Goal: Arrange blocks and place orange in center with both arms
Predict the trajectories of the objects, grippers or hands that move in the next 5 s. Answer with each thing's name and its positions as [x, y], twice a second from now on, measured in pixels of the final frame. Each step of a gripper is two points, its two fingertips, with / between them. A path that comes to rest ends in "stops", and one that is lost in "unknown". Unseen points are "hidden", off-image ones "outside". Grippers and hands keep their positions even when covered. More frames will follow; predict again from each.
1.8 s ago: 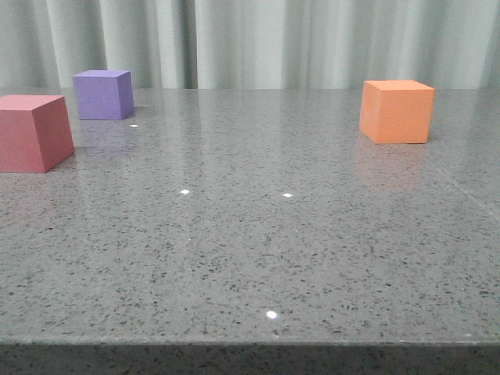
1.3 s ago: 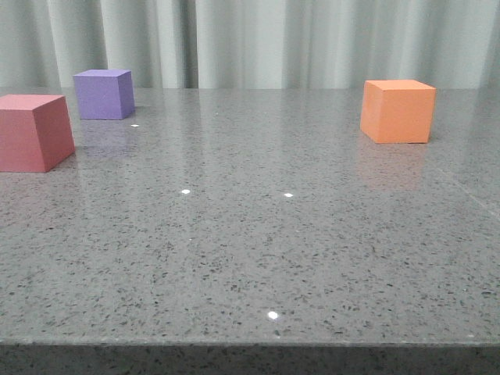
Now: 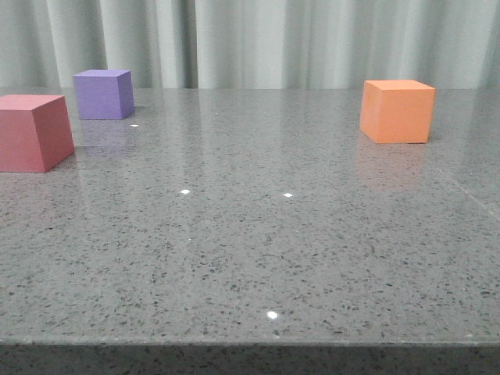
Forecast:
orange block: [397, 111] [397, 111] [397, 111] [396, 104] [396, 96] [395, 89] [284, 79] [229, 103] [219, 109] stops
right gripper: outside outside [469, 18]/[498, 12] [435, 40]/[477, 33] [401, 63]/[454, 55] [366, 85]/[431, 77] [254, 76]/[314, 76] [200, 100]/[257, 105] outside outside outside

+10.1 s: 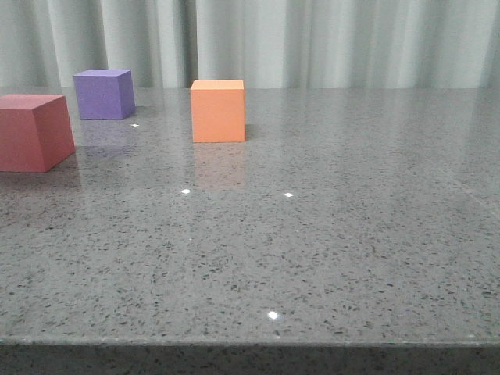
orange block: [216, 111] [216, 111] [216, 111] [215, 110] [208, 75] [133, 18] [61, 23] [59, 48] [67, 84] [72, 106] [73, 109]
left gripper: outside [133, 20]/[223, 5] [167, 66]/[248, 62] [183, 95]/[247, 95] [180, 67]/[236, 69] outside [12, 7]/[73, 20] [24, 31]/[83, 45] [35, 68]/[90, 81] [40, 90]/[94, 103] outside

